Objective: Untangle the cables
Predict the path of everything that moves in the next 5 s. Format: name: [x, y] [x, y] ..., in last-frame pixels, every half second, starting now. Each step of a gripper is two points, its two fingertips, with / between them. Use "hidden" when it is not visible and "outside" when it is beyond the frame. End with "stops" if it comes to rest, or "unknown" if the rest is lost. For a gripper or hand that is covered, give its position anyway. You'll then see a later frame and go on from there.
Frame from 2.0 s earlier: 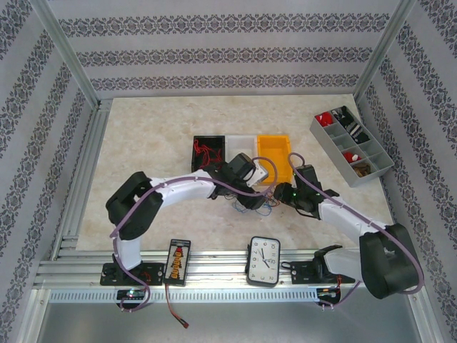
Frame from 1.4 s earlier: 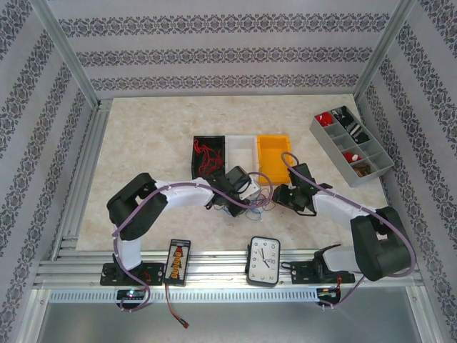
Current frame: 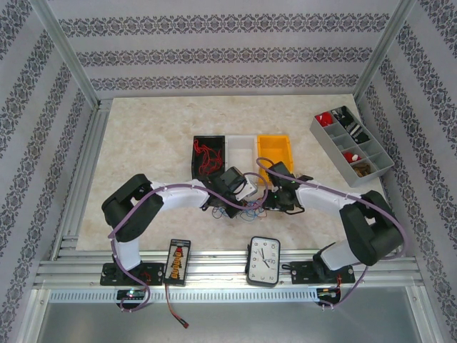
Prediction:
thin red cable: [258, 205] [259, 205] [264, 199] [275, 196] [293, 195] [295, 190] [290, 169] [294, 141] [292, 127] hidden [277, 150]
thin blue cable: [248, 212] [243, 210] [227, 205] [224, 202] [219, 199] [213, 197] stops
thin blue cable: [234, 211] [228, 209] [214, 205] [210, 203] [205, 201] [200, 199] stops
thin black cable: [228, 207] [223, 206] [211, 202] [206, 200] [199, 198] [195, 195] stops
robot's left gripper: [240, 206]/[241, 207] [233, 204]/[233, 205] [213, 197]/[216, 200] [202, 193]/[213, 201] [195, 191]/[203, 196] [199, 190]/[213, 197] [181, 160]/[203, 162] [155, 170]/[176, 160] [150, 174]/[170, 162] [153, 175]/[172, 163] [154, 176]/[172, 163]
robot's right gripper: [266, 205]/[272, 206] [271, 204]/[271, 204] [294, 197]/[295, 197] [313, 194]/[314, 194] [342, 197]/[343, 198] [321, 187]/[321, 187] [307, 163]/[308, 163] [297, 130]/[298, 130] [311, 116]/[312, 116] [368, 127]/[368, 127] [296, 111]/[297, 111]

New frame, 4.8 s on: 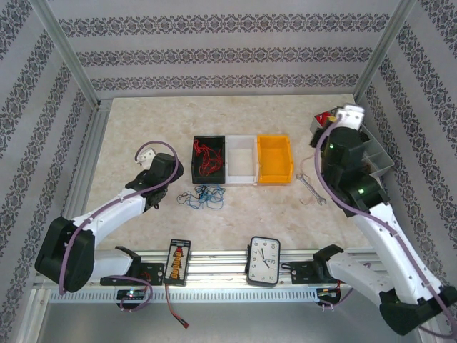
thin red cable: [306, 175] [240, 130] [211, 154] [211, 151] [210, 154] [209, 159] stops
robot's left gripper: [154, 175]/[173, 163] [152, 177]/[170, 164] [153, 177]/[171, 163] [153, 178]/[171, 165] [155, 180]/[172, 166] [156, 179]/[174, 166] [160, 180]/[177, 167] [161, 178]/[178, 166] [183, 164]/[200, 161] [188, 151]/[205, 154] [194, 151]/[208, 158]
robot's right gripper: [333, 119]/[334, 119] [251, 101]/[251, 101] [222, 117]/[222, 117] [223, 109]/[223, 109] [225, 105]/[225, 105] [214, 146]/[214, 146] [209, 143]/[218, 141] [209, 136]/[224, 133] [219, 146]/[220, 146] stops

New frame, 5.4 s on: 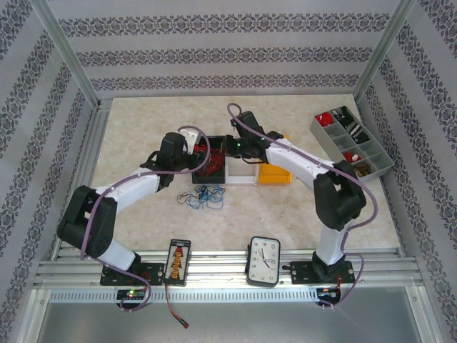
thin blue cable: [211, 197] [211, 197] [211, 197] [211, 197] [211, 198] [211, 199] [211, 199] [218, 196] [248, 186] [268, 185] [260, 196]
thin blue cable: [201, 199] [201, 199] [202, 199] [202, 199] [202, 200] [202, 200] [203, 200] [211, 196] [240, 189] [261, 191] [256, 198]
thin black cable: [196, 194] [196, 194] [196, 194] [196, 194] [196, 194] [196, 194] [196, 194] [202, 193] [220, 189] [238, 191] [241, 197]
robot's left gripper: [193, 149]/[206, 154] [176, 172]/[193, 174] [186, 191]/[201, 194] [186, 191]/[199, 193] [190, 194]/[196, 195] [193, 195]/[193, 195] [193, 195]/[194, 195] [190, 194]/[191, 194] [181, 192]/[181, 192] [181, 193]/[194, 193] [218, 183]/[230, 192]
robot's right gripper: [224, 149]/[224, 149] [221, 185]/[229, 182] [219, 190]/[226, 187] [215, 190]/[221, 187] [212, 192]/[218, 189] [211, 192]/[218, 188] [211, 191]/[217, 188] [233, 181]/[234, 181] [297, 159]/[297, 160] [294, 167]/[294, 167] [269, 185]/[270, 185]

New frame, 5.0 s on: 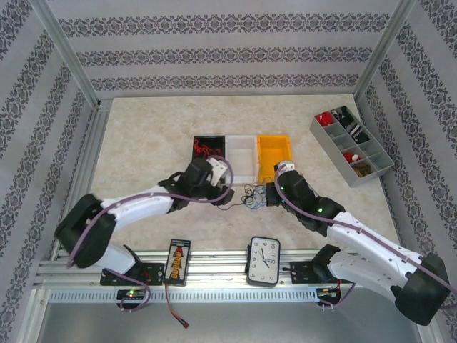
thin blue cable: [260, 196] [259, 197] [281, 199] [294, 201] [271, 201] [247, 202] [228, 201] [231, 195] [233, 188] [250, 184] [266, 188]
thin blue cable: [256, 198] [255, 199] [276, 202] [288, 204] [263, 205] [239, 207] [219, 206] [220, 199] [220, 191] [202, 182] [194, 182]
thin black cable: [241, 197] [236, 199] [197, 201] [166, 202] [166, 203] [166, 203] [166, 204] [166, 204] [166, 204] [164, 201] [163, 199]
robot's left gripper: [219, 183]/[231, 192] [250, 194]/[253, 197] [226, 194]/[226, 195] [163, 188]/[164, 188] [173, 176]/[191, 176] [186, 176]/[203, 179] [202, 192]/[216, 198] [218, 187]/[227, 192] [224, 187]/[225, 187] [154, 166]/[155, 165] [120, 181]/[120, 181]
robot's right gripper: [269, 185]/[270, 184] [275, 182]/[275, 182] [296, 181]/[296, 181] [320, 188]/[321, 188] [289, 181]/[290, 181] [245, 174]/[245, 174] [239, 188]/[239, 188] [238, 188]/[239, 188] [244, 190]/[244, 190] [294, 187]/[294, 187] [313, 193]/[314, 194]

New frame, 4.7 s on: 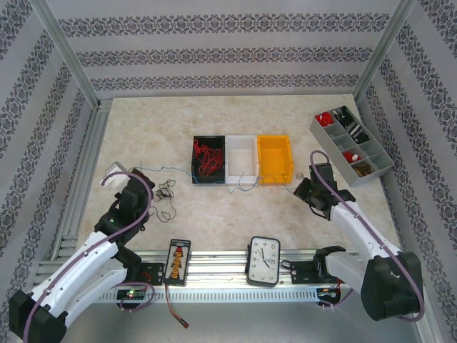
thin blue cable: [261, 183] [270, 191] [301, 202] [304, 190] [290, 163] [278, 152] [271, 161] stops
thin blue cable: [190, 177] [197, 186] [163, 190] [154, 189] [161, 184] [166, 181] [167, 179] [171, 168] [181, 161] [181, 161] [208, 148]
robot's left gripper: [133, 171]/[133, 171] [102, 181]/[102, 181] [78, 187]/[78, 187] [124, 173]/[124, 172] [131, 165]/[131, 165] [133, 165]/[133, 165] [138, 156]/[139, 155] [155, 134]/[155, 133] [173, 128]/[173, 128] [173, 129]/[173, 129] [151, 139]/[164, 134]
robot's right gripper: [303, 190]/[304, 191] [326, 197]/[326, 197] [350, 206]/[351, 206] [328, 155]/[328, 155] [311, 109]/[312, 109] [299, 136]/[299, 136] [279, 152]/[283, 152] [261, 138]/[273, 139] [196, 164]/[204, 157] [183, 156]/[186, 155] [203, 144]/[203, 144]

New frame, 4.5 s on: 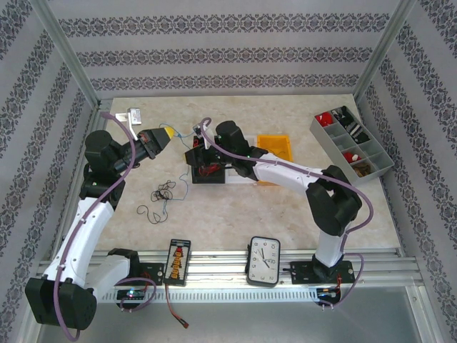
thin blue cable: [181, 161] [208, 148] [236, 135] [255, 139] [270, 154] [270, 159] [270, 156] [269, 154] [269, 157] stops
robot's left gripper: [173, 129]/[173, 129] [150, 140]/[164, 135] [124, 172]/[137, 157] [126, 174]/[139, 158] [129, 174]/[142, 158] [130, 173]/[142, 158] [129, 174]/[142, 159] [132, 180]/[146, 166] [133, 181]/[147, 168] stops
robot's right gripper: [183, 156]/[186, 155] [203, 143]/[204, 143] [244, 121]/[245, 121] [283, 116]/[283, 116] [286, 147]/[287, 147] [276, 153]/[276, 153] [273, 134]/[287, 135] [274, 133]/[283, 135] [277, 139]/[278, 139] [271, 159]/[271, 160] [267, 157]/[271, 157]

